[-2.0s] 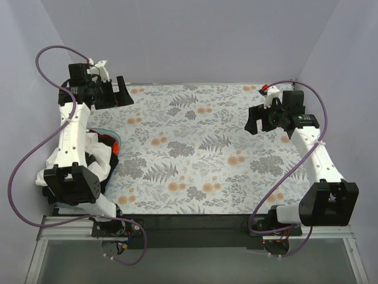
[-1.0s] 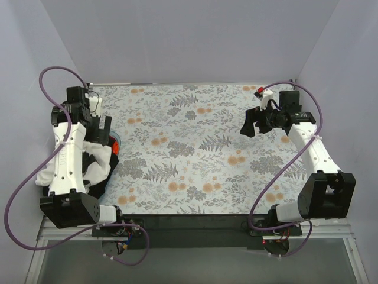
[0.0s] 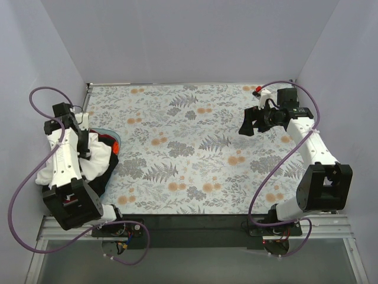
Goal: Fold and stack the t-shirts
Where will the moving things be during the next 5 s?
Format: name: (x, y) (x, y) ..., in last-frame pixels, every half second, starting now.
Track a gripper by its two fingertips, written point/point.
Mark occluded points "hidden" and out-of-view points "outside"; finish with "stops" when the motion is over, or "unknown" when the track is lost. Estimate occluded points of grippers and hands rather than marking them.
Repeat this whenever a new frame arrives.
white t-shirt: (79, 159) (75, 103) (125, 111) (183, 131) (215, 141) (215, 141) (214, 143) (212, 145) (210, 148) (211, 155) (212, 163)
robot's left gripper: (89, 156)/(89, 156) (71, 73)/(71, 73) (135, 14)/(135, 14) (147, 106)/(151, 93) (179, 134)/(192, 128) (199, 135)/(203, 134) (173, 120)/(173, 120) (142, 153)/(145, 152) (171, 133)/(183, 130) (192, 146)/(192, 146) (161, 179)/(162, 180)
robot's right gripper: (239, 131)/(253, 125) (240, 126)/(254, 120) (262, 112)/(276, 110) (267, 116)/(283, 113) (254, 138)/(265, 136) (246, 140)/(254, 138) (250, 140)/(250, 140) (264, 167)/(264, 167) (251, 140)/(257, 136) (246, 145)/(251, 143) (252, 159)/(256, 157)

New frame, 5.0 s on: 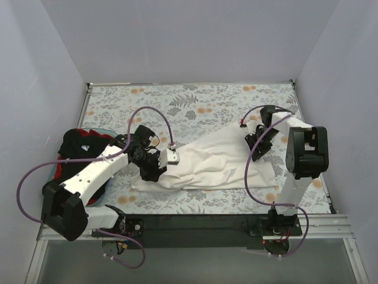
robot's left gripper: (158, 183)/(160, 185) (187, 147)/(197, 154) (199, 144)/(208, 148) (197, 147)/(206, 151) (201, 148)/(210, 152) (217, 163)/(220, 170) (225, 164)/(226, 169) (226, 167)/(227, 170) (227, 168)/(227, 170) (226, 160)/(226, 160) (173, 107)/(173, 107)
robot's right gripper: (253, 161)/(257, 158) (253, 136)/(264, 130) (244, 121)/(251, 117) (236, 124)/(243, 119) (239, 126)/(239, 126) (238, 130)/(238, 130) (240, 132)/(240, 132) (241, 132)/(241, 132) (241, 132)/(241, 132) (245, 131)/(245, 131) (268, 124)/(268, 124)

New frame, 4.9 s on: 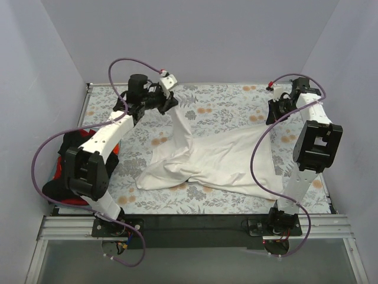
white t-shirt: (213, 160) (214, 160) (214, 160) (214, 160) (214, 160) (214, 160) (202, 101) (215, 87) (221, 116) (217, 145) (210, 154)
robot's left gripper: (182, 107)/(182, 107) (158, 115)/(158, 115) (151, 123)/(158, 118) (154, 121)/(159, 113) (155, 123)/(158, 116) (159, 122)/(159, 122) (133, 61)/(133, 61) (106, 40)/(106, 40) (70, 45)/(70, 45) (137, 86)/(137, 86) (161, 95)/(161, 95)
robot's right gripper: (266, 123)/(266, 123) (271, 126)/(271, 126) (270, 127)/(270, 127) (270, 127)/(270, 127) (270, 127)/(270, 127) (270, 126)/(270, 126) (297, 78)/(297, 78) (342, 45)/(342, 45) outside (305, 82)/(305, 82) (274, 103)/(274, 103)

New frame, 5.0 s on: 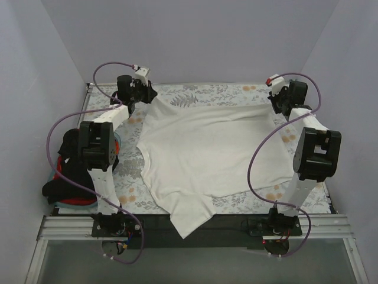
robot's left gripper: (161, 93)/(161, 93) (157, 85)/(166, 80) (152, 122)/(160, 117) (154, 177)/(162, 176) (144, 182)/(152, 182) (165, 112)/(176, 110) (160, 97)/(168, 89) (160, 100)/(170, 92) (163, 101)/(171, 96) (165, 106)/(170, 102) (168, 105)/(168, 105)
robot's right gripper: (274, 102)/(274, 102) (268, 97)/(285, 89) (270, 135)/(281, 127) (276, 162)/(280, 159) (278, 177)/(281, 173) (272, 128)/(281, 121) (269, 107)/(278, 104) (268, 108)/(276, 105) (266, 109)/(272, 107) (265, 109)/(270, 107) (267, 108)/(267, 108)

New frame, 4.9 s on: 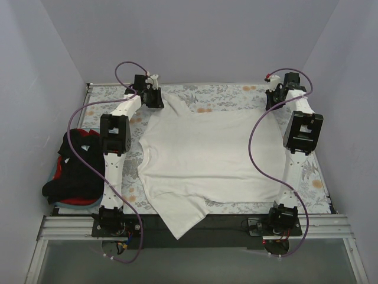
white t-shirt: (211, 160) (211, 158) (211, 158) (211, 158) (211, 158) (211, 158) (211, 158) (211, 162) (212, 167) stops
robot's left gripper: (167, 106)/(168, 105) (166, 105)/(166, 105) (163, 99)/(163, 99) (164, 101)/(164, 101) (164, 103)/(164, 103) (163, 98)/(163, 98) (160, 106)/(160, 106) (157, 120)/(157, 120) (158, 136)/(158, 136) (157, 146)/(157, 146) (155, 149)/(161, 148)
robot's right gripper: (267, 108)/(267, 108) (267, 106)/(267, 106) (271, 102)/(271, 102) (265, 109)/(273, 107) (266, 106)/(273, 104) (267, 106)/(267, 106) (275, 100)/(275, 100) (279, 112)/(279, 112) (280, 119)/(280, 119) (279, 126)/(279, 126) (276, 134)/(285, 128)

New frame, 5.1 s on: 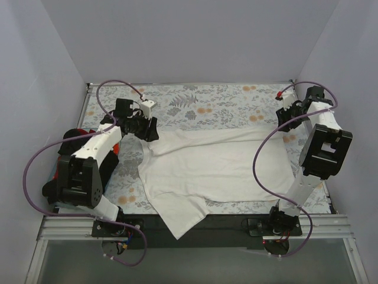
robot's left gripper: (157, 139)/(162, 137) (159, 134)/(165, 130) (157, 137)/(163, 134) (159, 141)/(162, 139) (161, 140)/(161, 140) (162, 148)/(162, 148) (158, 170)/(163, 171) (172, 150)/(181, 148) (182, 155)/(190, 153) (186, 167)/(191, 167) (161, 146)/(165, 144)
robot's right gripper: (278, 129)/(285, 125) (273, 128)/(279, 124) (272, 131)/(278, 127) (273, 133)/(278, 129) (274, 133)/(277, 130) (277, 132)/(277, 132) (277, 144)/(280, 141) (277, 133)/(281, 129) (276, 133)/(280, 129) (276, 130)/(278, 128) (270, 129)/(270, 129)

